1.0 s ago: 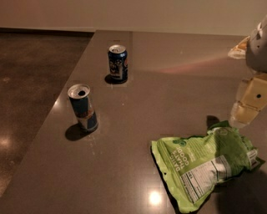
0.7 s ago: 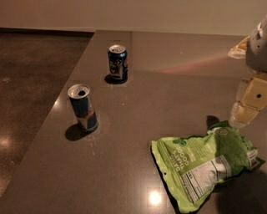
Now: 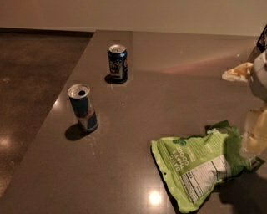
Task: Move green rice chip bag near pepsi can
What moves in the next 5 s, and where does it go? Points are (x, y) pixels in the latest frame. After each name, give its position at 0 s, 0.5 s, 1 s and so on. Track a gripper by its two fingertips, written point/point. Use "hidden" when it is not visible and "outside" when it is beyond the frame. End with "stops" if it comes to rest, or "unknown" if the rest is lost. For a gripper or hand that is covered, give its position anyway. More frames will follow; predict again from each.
green rice chip bag: (203, 162) (203, 162) (203, 162) (202, 163) (200, 165) (191, 144) (183, 123) (177, 109) (171, 100) (166, 88) (162, 83)
robot gripper: (222, 76)/(246, 156) (214, 99)/(248, 183) (205, 112)/(244, 198) (202, 126)/(231, 187) (200, 140)/(217, 176) (194, 125)/(201, 150) (186, 108)/(190, 128) (179, 97)/(181, 114) (172, 90)/(172, 104) (166, 81)/(166, 93) (161, 76)/(161, 87)

